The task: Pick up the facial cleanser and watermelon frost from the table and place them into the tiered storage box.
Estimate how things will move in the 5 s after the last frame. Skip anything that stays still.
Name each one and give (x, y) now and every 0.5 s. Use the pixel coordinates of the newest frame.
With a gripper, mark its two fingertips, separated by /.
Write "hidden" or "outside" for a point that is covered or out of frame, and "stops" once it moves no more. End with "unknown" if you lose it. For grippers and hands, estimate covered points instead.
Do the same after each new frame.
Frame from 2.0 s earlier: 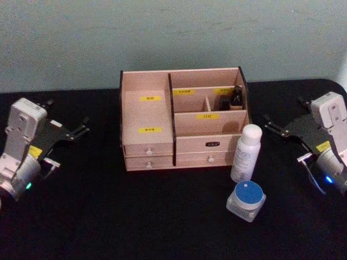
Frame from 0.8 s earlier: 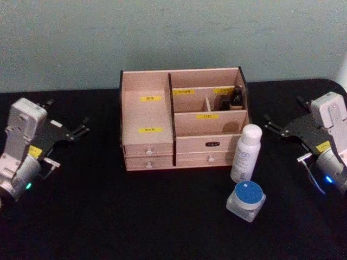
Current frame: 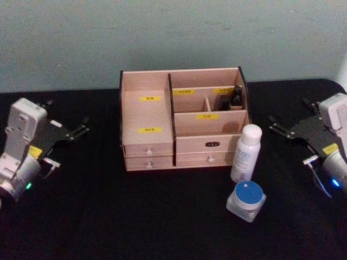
white spray bottle: (246, 154) (246, 154) (246, 154) (246, 154) (246, 154) (246, 154) (246, 154) (246, 154) (245, 154) (242, 133) (239, 108)
robot's right gripper: (273, 119)/(305, 101) (285, 146)/(318, 129) (276, 169)/(308, 151) (252, 170)/(283, 151) (236, 161)/(266, 145) (231, 157)/(261, 142) (232, 157)/(260, 143) (237, 154)/(255, 145) (237, 153)/(254, 145) (238, 148)/(256, 139) (237, 114)/(256, 104)

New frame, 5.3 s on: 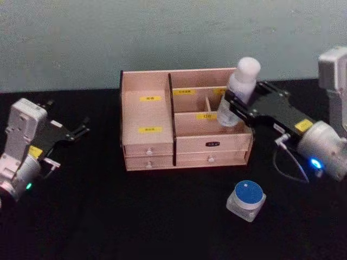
white spray bottle: (237, 93) (222, 85) (207, 78) (199, 77) (197, 81) (195, 87) (194, 92) (194, 96) stops
robot's right gripper: (229, 92)/(248, 81) (204, 75)/(221, 65) (194, 75)/(211, 65) (191, 74)/(207, 65) (188, 80)/(203, 72) (185, 90)/(201, 81) (186, 95)/(201, 86) (183, 96)/(203, 85) (181, 98)/(206, 83) (187, 92)/(213, 76) (208, 120)/(233, 98)

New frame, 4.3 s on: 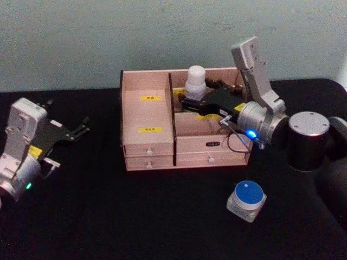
clear jar with blue lid: (246, 201) (246, 201) (246, 201) (246, 201) (246, 201) (246, 201) (246, 202) (245, 202) (245, 202) (239, 193) (233, 183)
robot's right gripper: (182, 96)/(207, 80) (198, 102)/(224, 83) (222, 152)/(246, 127) (231, 197)/(251, 170) (236, 199)/(258, 172) (239, 203)/(260, 177) (239, 208)/(260, 181) (240, 208)/(260, 182) (242, 204)/(257, 185) (242, 204)/(257, 185) (231, 185)/(247, 166)

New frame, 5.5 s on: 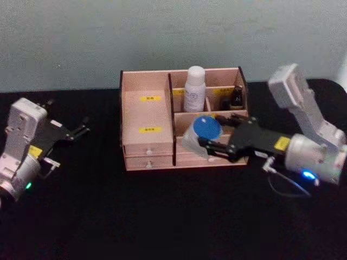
clear jar with blue lid: (202, 136) (169, 104) (156, 102) (145, 102) (145, 104) stops
robot's right gripper: (201, 139)/(216, 119) (167, 105)/(182, 87) (143, 98)/(157, 80) (141, 104)/(155, 87) (141, 104)/(155, 87) (139, 107)/(158, 84) (136, 86)/(158, 61) (201, 45)/(234, 24) (264, 87)/(300, 76) (264, 118)/(298, 109) (265, 128)/(298, 120)

